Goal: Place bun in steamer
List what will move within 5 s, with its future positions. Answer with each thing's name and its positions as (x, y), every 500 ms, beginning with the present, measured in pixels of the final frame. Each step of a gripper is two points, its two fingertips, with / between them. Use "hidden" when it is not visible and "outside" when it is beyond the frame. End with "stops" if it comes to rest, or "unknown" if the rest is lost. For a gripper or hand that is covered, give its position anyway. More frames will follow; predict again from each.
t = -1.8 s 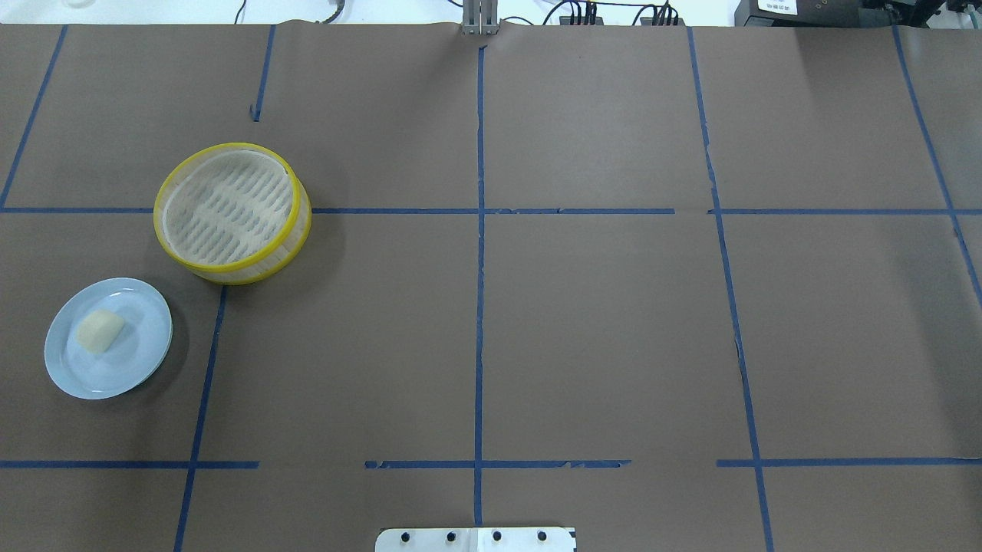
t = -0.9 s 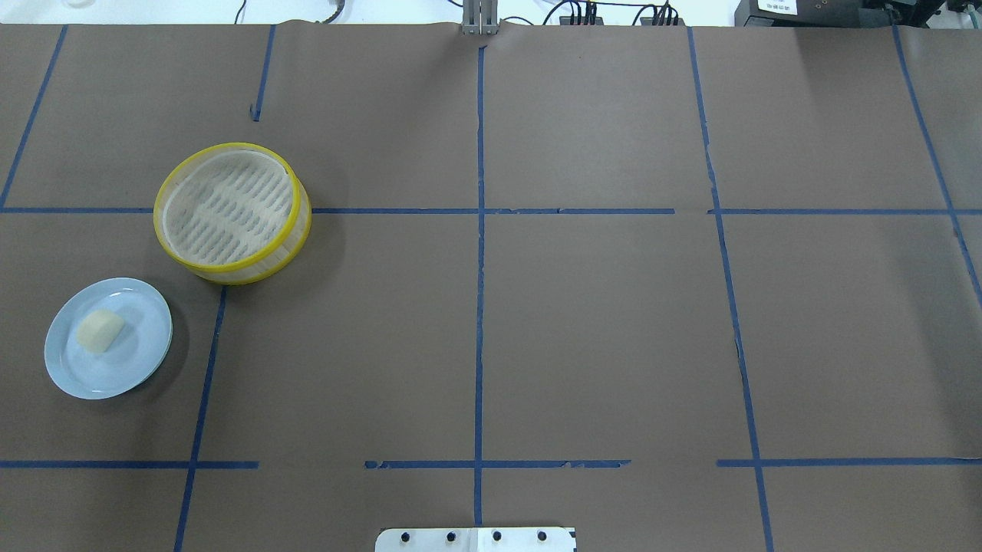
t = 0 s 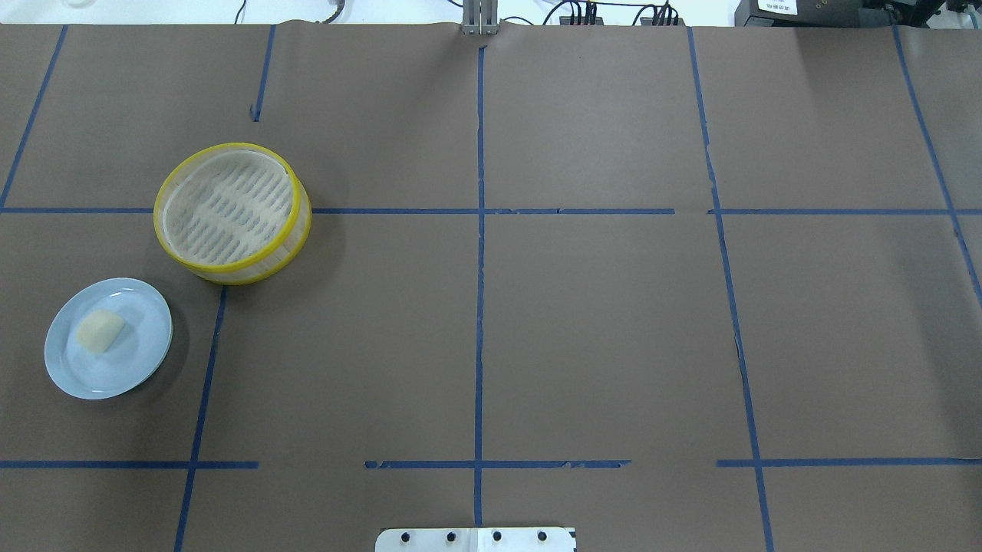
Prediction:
white bun: (100, 331) (100, 331) (100, 331) (100, 331) (100, 331) (100, 331) (100, 331) (101, 330) (106, 330) (123, 313) (155, 268)
robot's left gripper: outside outside (33, 280)/(85, 299) (72, 309)/(120, 331) (75, 313)/(121, 334) (78, 318)/(120, 337) (82, 323)/(120, 341) (85, 327)/(119, 343) (94, 330)/(118, 341) (118, 320)/(135, 326) (149, 269)/(166, 269)

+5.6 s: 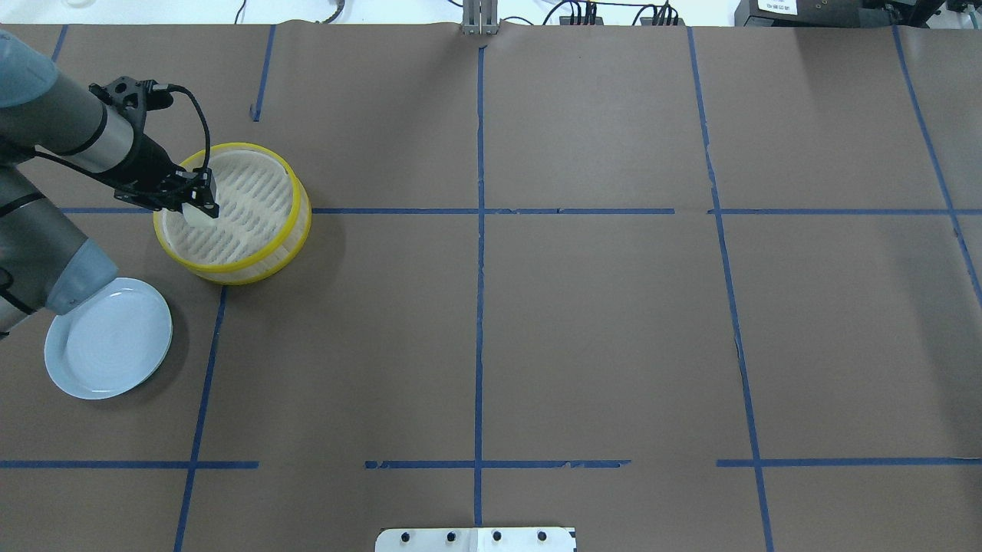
white bun: (196, 212) (207, 219) (218, 226) (224, 228) stops
robot's left gripper: (197, 213)/(215, 212) (207, 215)/(225, 213) (218, 228)/(236, 227) (218, 231)/(238, 230) (214, 230)/(243, 229) (178, 193)/(228, 189) (25, 110)/(89, 106) outside outside outside outside

